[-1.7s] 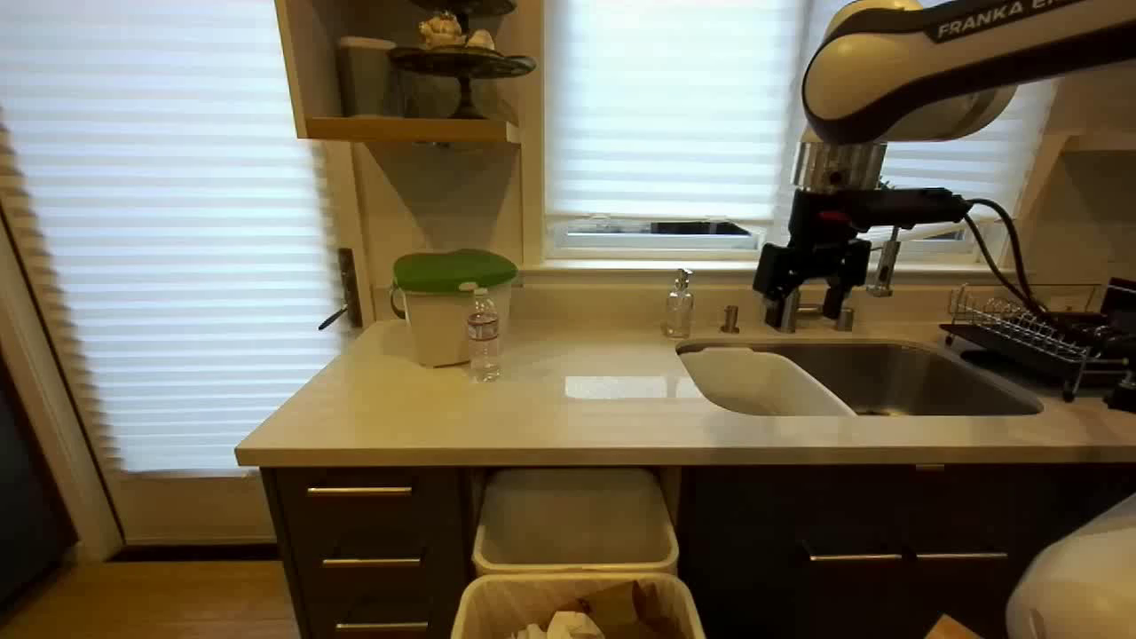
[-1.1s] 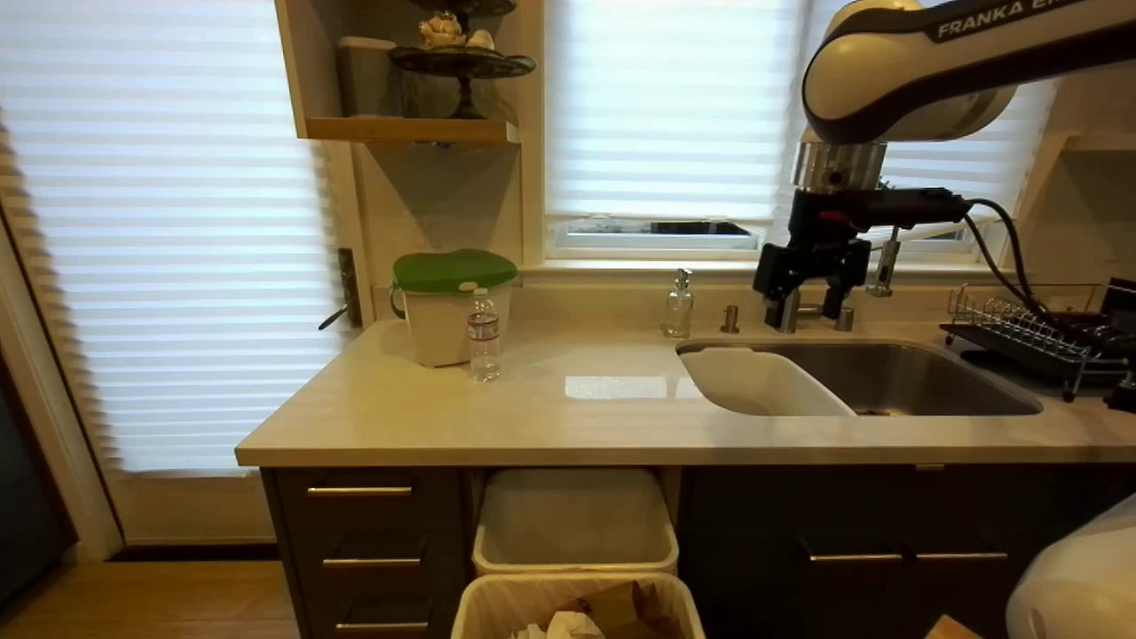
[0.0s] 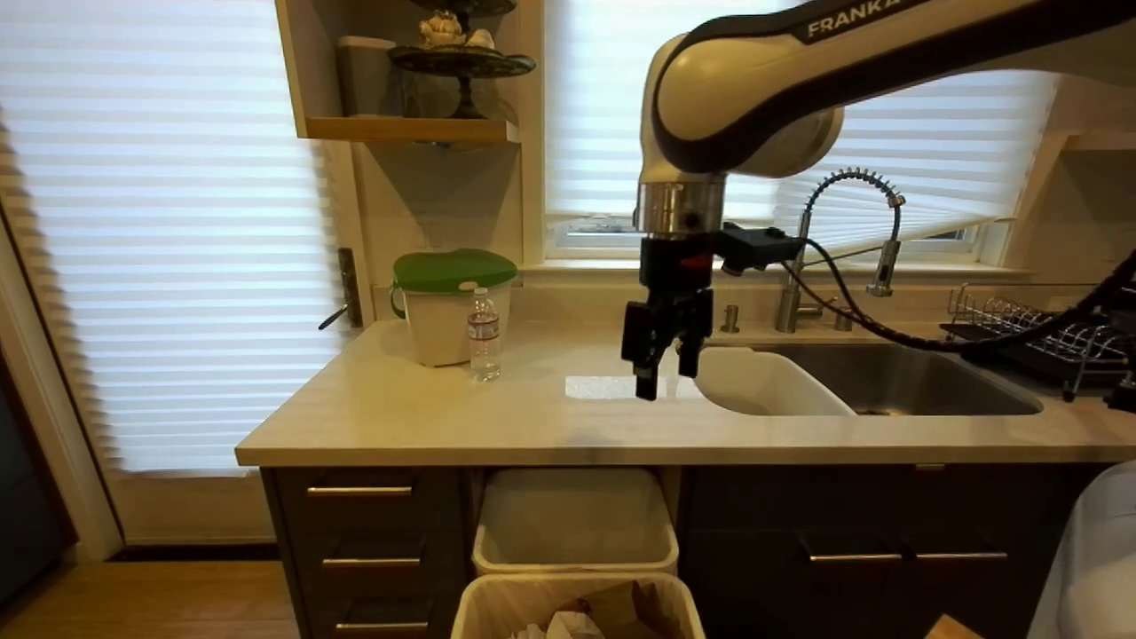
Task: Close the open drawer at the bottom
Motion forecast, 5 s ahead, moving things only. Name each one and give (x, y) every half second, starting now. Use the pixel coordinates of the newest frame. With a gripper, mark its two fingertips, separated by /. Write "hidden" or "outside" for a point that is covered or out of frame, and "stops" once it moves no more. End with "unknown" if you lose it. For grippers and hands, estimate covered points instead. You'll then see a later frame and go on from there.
gripper: (689, 376)/(651, 397) (618, 426)/(592, 472) (613, 429)/(589, 475) (574, 520)/(561, 564) outside outside outside outside outside (567, 607)/(567, 608) (613, 547)/(613, 548)

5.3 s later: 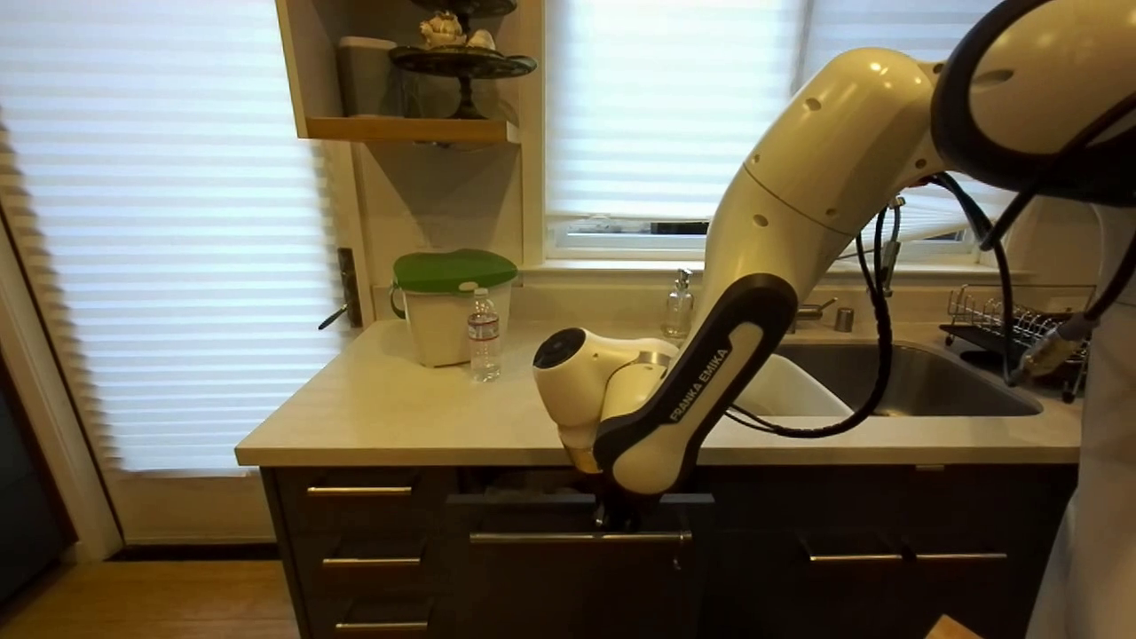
gripper: (633, 523)/(633, 523) (645, 515)/(645, 516) (652, 506)/(652, 506) (651, 504)/(651, 504) (642, 479)/(642, 479) (614, 479)/(613, 479) (578, 494)/(578, 494) (586, 502)/(586, 502) (586, 490)/(585, 491) (559, 506)/(559, 507) (543, 523)/(541, 527)

